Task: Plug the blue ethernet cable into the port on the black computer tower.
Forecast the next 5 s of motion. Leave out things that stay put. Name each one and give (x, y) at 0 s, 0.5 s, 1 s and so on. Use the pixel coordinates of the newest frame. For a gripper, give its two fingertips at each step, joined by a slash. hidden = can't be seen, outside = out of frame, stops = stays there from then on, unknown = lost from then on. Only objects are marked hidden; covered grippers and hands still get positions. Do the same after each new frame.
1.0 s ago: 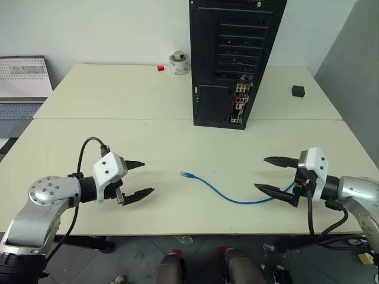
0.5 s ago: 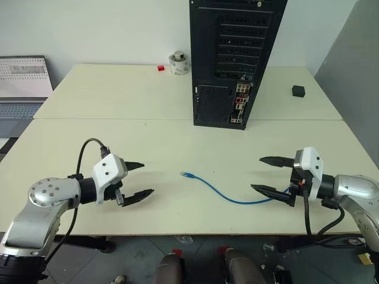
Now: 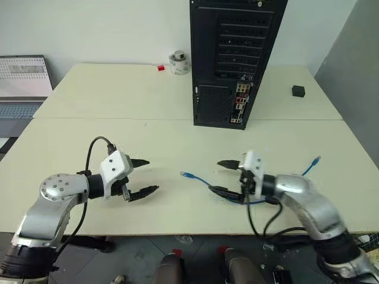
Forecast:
blue ethernet cable: (253, 186) (253, 186) (254, 188) (262, 186) (262, 186) (262, 185) (263, 184) (263, 182) (265, 180) (266, 177) (267, 175)
left gripper: (150, 163)/(159, 186) (149, 163)/(158, 186) (157, 164)/(165, 188) (184, 164)/(187, 188) (192, 168)/(191, 192) (193, 175)/(192, 185) (196, 174)/(195, 179) (198, 168)/(197, 174) (200, 162)/(199, 168) (202, 157)/(200, 163) (196, 150)/(197, 158)
right gripper: (217, 163)/(208, 187) (204, 167)/(194, 187) (198, 177)/(197, 181) (205, 179)/(205, 182) (207, 179)/(206, 182) (206, 179)/(205, 182) (212, 174)/(210, 182) (217, 165)/(214, 179) (212, 161)/(208, 173) (206, 158)/(201, 167) (208, 153)/(205, 158)

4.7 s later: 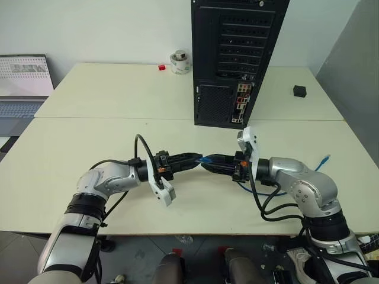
blue ethernet cable: (266, 177) (268, 174) (269, 171) (274, 165) (277, 162) (278, 160) (277, 159) (275, 158) (274, 158) (271, 156) (269, 155)
left gripper: (203, 156)/(201, 161) (192, 146)/(195, 155) (182, 137)/(188, 150) (172, 122)/(184, 133) (172, 114)/(185, 123) (173, 109)/(186, 119) (180, 113)/(192, 123) (185, 112)/(195, 124) (187, 111)/(196, 124) stops
right gripper: (204, 157)/(201, 164) (210, 150)/(208, 155) (217, 142)/(216, 145) (228, 125)/(227, 127) (235, 113)/(234, 114) (240, 106)/(238, 106) (239, 106)/(237, 106) (237, 104)/(235, 104) (237, 103)/(235, 103) (235, 102)/(233, 102) (234, 101)/(232, 101)

